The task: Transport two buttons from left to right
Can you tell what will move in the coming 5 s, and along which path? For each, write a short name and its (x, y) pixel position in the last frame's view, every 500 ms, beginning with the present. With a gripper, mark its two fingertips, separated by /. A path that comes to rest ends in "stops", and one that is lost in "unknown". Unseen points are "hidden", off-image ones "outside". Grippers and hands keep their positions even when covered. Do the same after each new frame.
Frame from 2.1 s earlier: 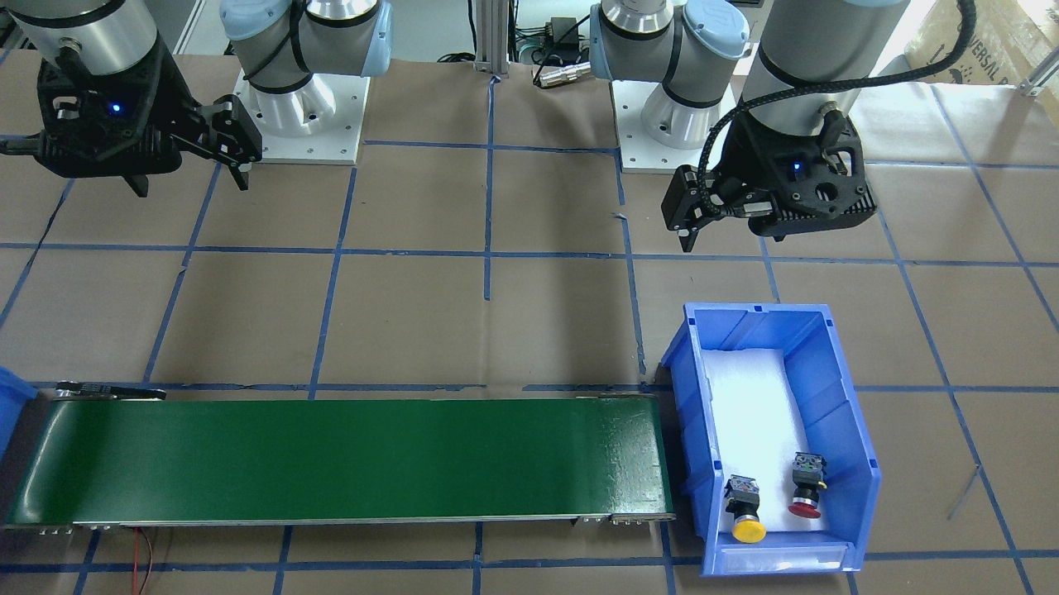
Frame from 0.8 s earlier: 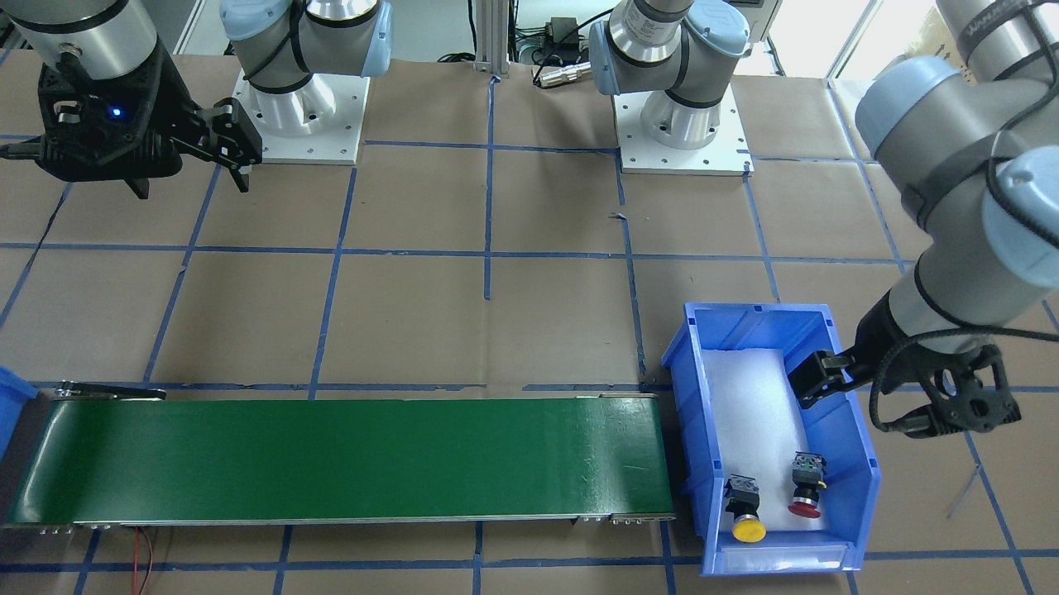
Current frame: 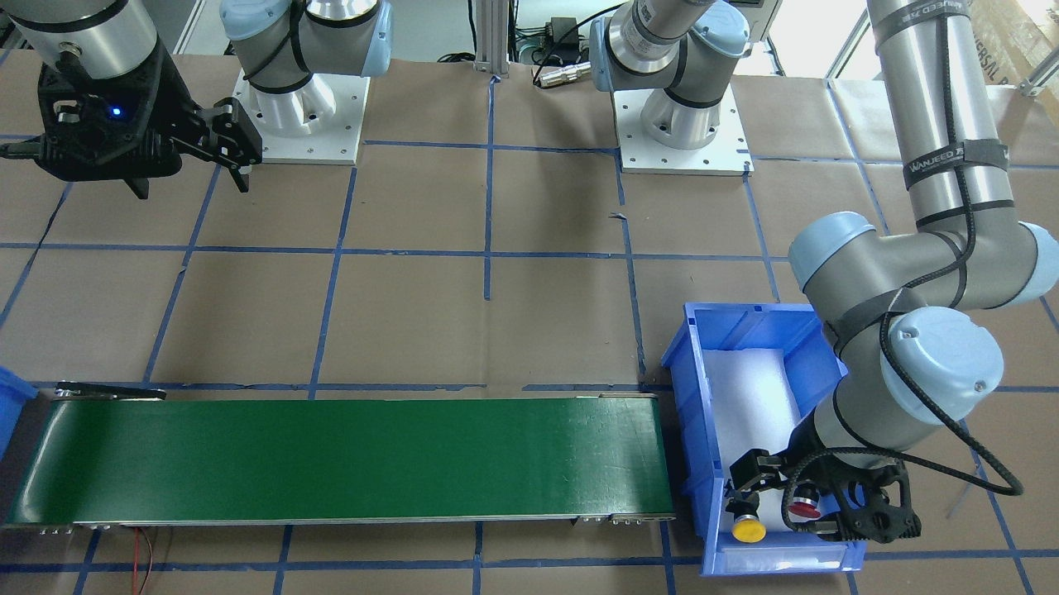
yellow push button: (745, 509) (745, 509) (745, 509) (745, 509) (747, 510) (751, 503) (766, 472) (780, 441) (758, 416) (688, 413) (614, 437)
robot's left gripper: (816, 490)/(746, 493) (813, 510)/(743, 510) (802, 521)/(740, 522) (790, 530)/(732, 531) (781, 532)/(735, 533) (775, 533)/(737, 533) (775, 533)/(744, 533) (796, 499)/(763, 499) (804, 412)/(769, 414) (704, 424)/(669, 428) (619, 448)/(587, 455)

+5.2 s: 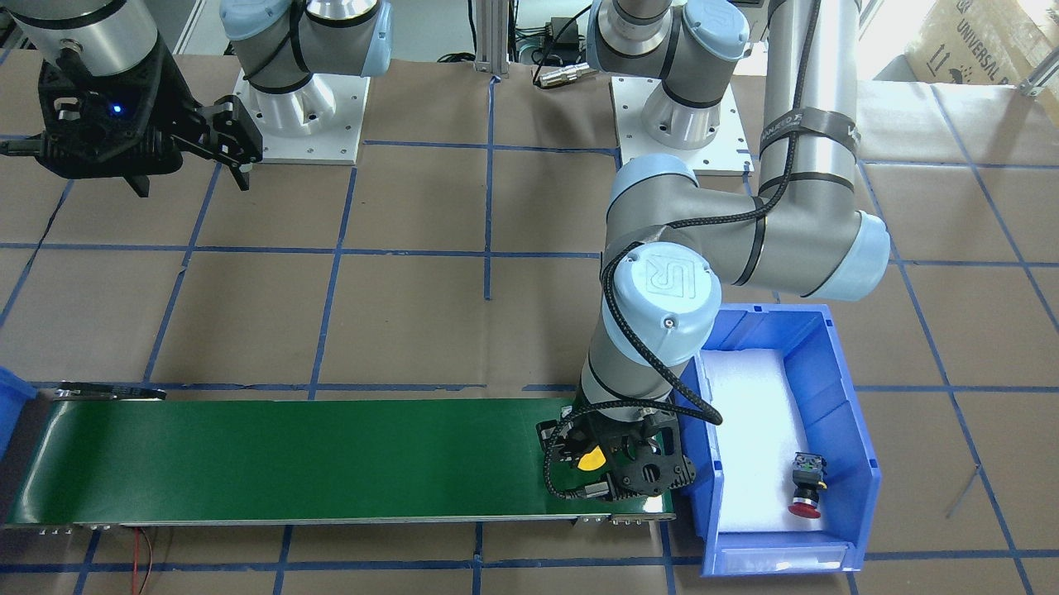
yellow push button: (587, 446) (571, 462) (556, 478) (545, 478) (535, 478) (524, 478) (513, 478) (503, 478) (493, 478) (482, 478) (471, 478)
robot's left gripper: (606, 454)/(574, 461) (632, 452)/(565, 467) (760, 478)/(683, 487) (866, 501)/(789, 498) (846, 521)/(781, 511) (833, 527)/(774, 516) (830, 525)/(773, 515) (818, 514)/(762, 504) (814, 513)/(766, 505) (812, 516)/(792, 513) (819, 513)/(799, 510)
robot's right gripper: (243, 186)/(151, 191) (244, 186)/(152, 192) (242, 188)/(150, 192) (243, 189)/(153, 192) (242, 196)/(154, 189) (253, 196)/(166, 191) (264, 194)/(178, 192) (264, 194)/(178, 192) (279, 227)/(192, 227) (343, 302)/(261, 309) (389, 362)/(312, 366)

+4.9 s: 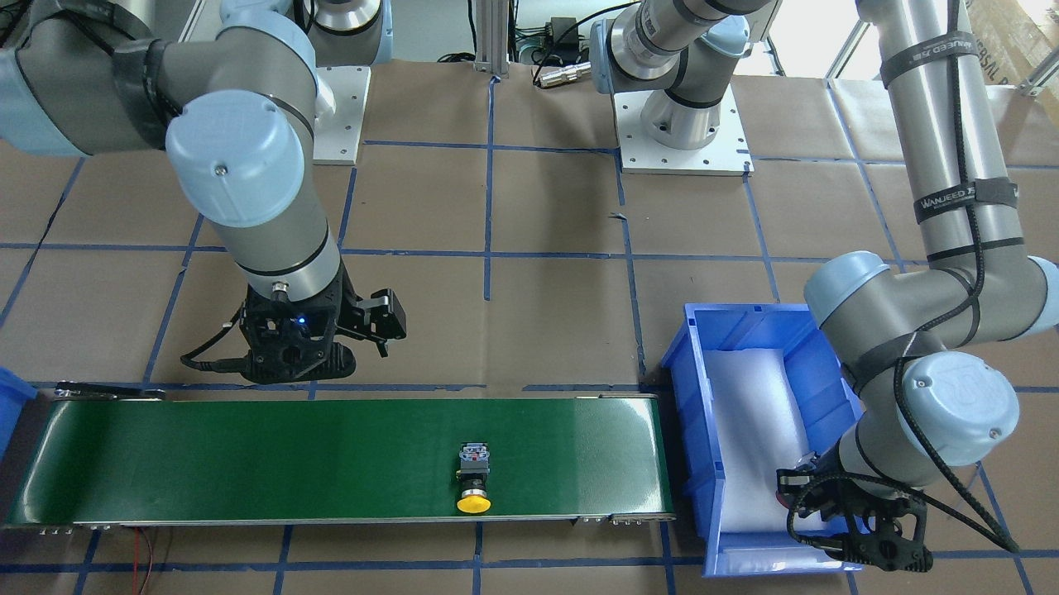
yellow push button: (473, 478) (463, 478) (454, 479) (444, 480) (434, 481) (424, 481) (417, 481) hidden hidden hidden (56, 405)
robot's left gripper: (820, 514)/(800, 512) (826, 509)/(773, 499) (822, 508)/(761, 484) (825, 518)/(768, 481) (814, 513)/(761, 475) (808, 508)/(759, 474) (804, 505)/(778, 488) (825, 489)/(795, 474) (839, 460)/(805, 452) (769, 446)/(735, 445) (649, 460)/(619, 462)
robot's right gripper: (382, 351)/(304, 358) (422, 402)/(348, 397) (456, 428)/(386, 419) (461, 439)/(391, 430) (453, 455)/(390, 447) (445, 460)/(387, 455) (432, 465)/(391, 461) (414, 468)/(384, 466) (322, 452)/(289, 452) (161, 403)/(125, 403) (26, 362)/outside

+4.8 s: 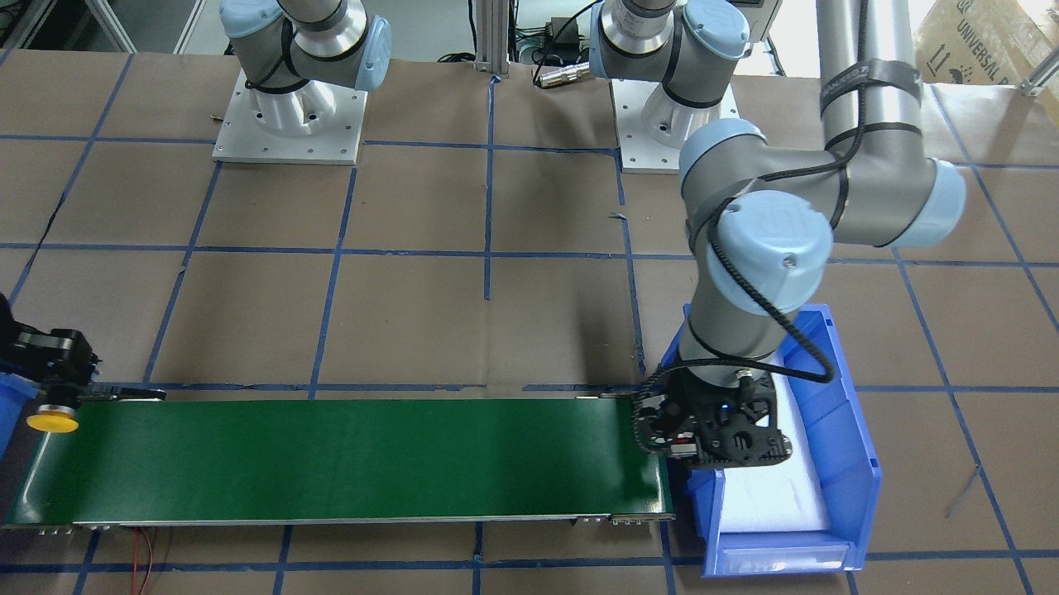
red push button: hidden (591, 469) (585, 474) (577, 482) (566, 483) (556, 483) (545, 483) (534, 483) (522, 484) (511, 484) (501, 483)
robot's left gripper: (700, 446)/(669, 448) (616, 477)/(586, 480) (634, 476)/(575, 482) (740, 443)/(664, 453) (838, 359)/(761, 374) (850, 320)/(772, 336) (853, 313)/(774, 328) (852, 311)/(771, 324) (849, 320)/(769, 332) (848, 322)/(769, 334) (836, 322)/(758, 333)
robot's right gripper: (88, 378)/(51, 376) outside outside outside outside outside outside outside outside outside outside

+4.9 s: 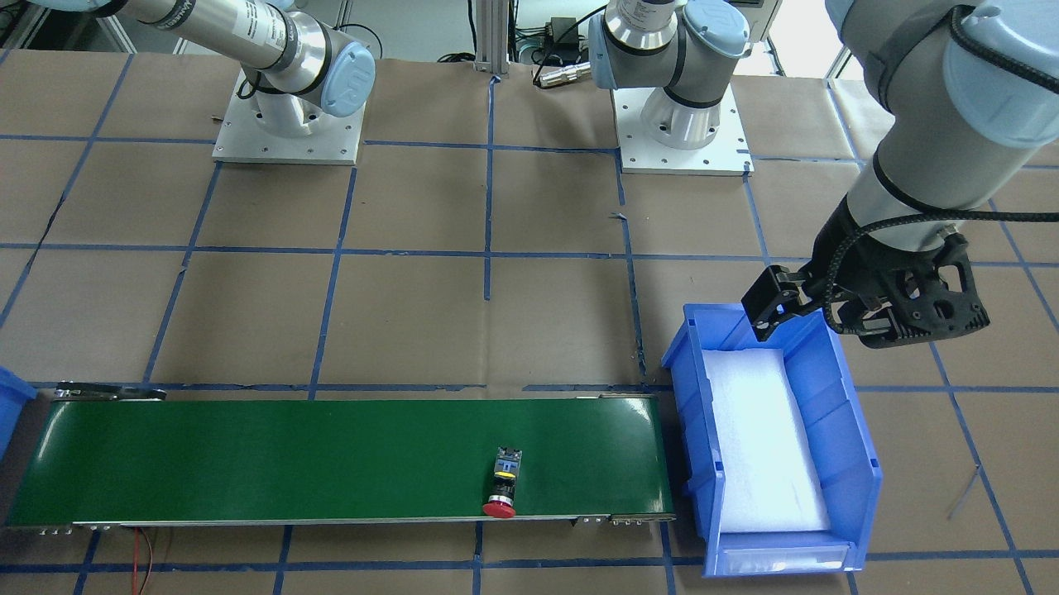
red push button: (503, 483) (492, 483) (481, 484) (469, 484) (457, 484) (446, 484) (434, 485) (422, 486) (410, 487) (398, 488) (387, 488)
robot's right gripper: outside outside (10, 450)/outside (182, 455)/(118, 456) (300, 442)/(244, 429) (394, 439)/(340, 420) (426, 445)/(375, 424) (434, 456)/(382, 436) (432, 466)/(380, 448) (432, 464)/(381, 450) (420, 456)/(381, 447)

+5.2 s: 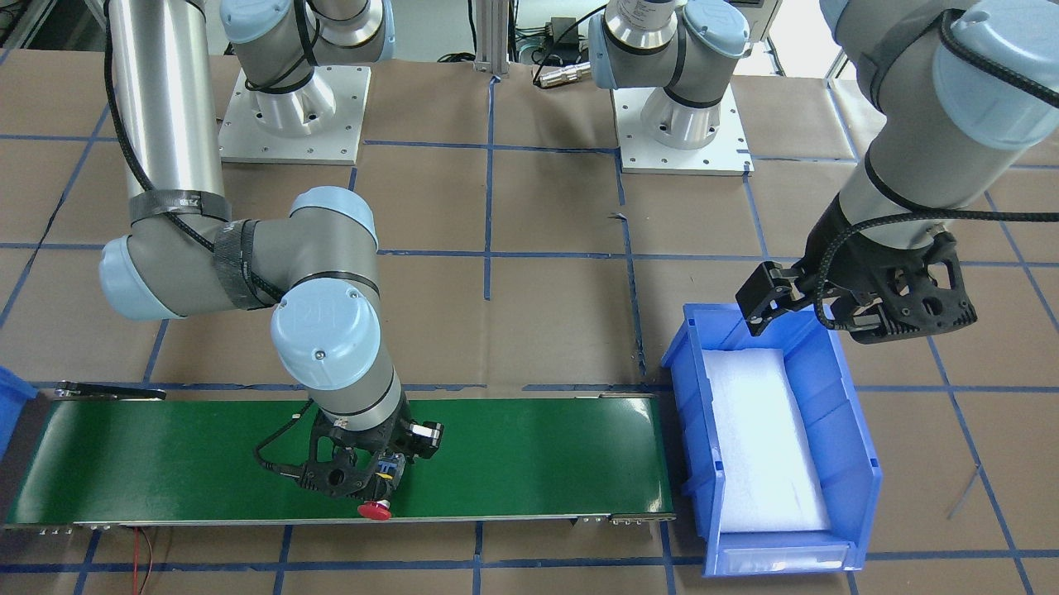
red push button: (382, 488) (340, 498) hidden hidden hidden hidden hidden hidden hidden hidden hidden
robot's right gripper: (415, 455)/(378, 448) (389, 461)/(365, 457) (240, 473)/(213, 471) (68, 449)/(39, 448) outside outside outside outside outside outside outside

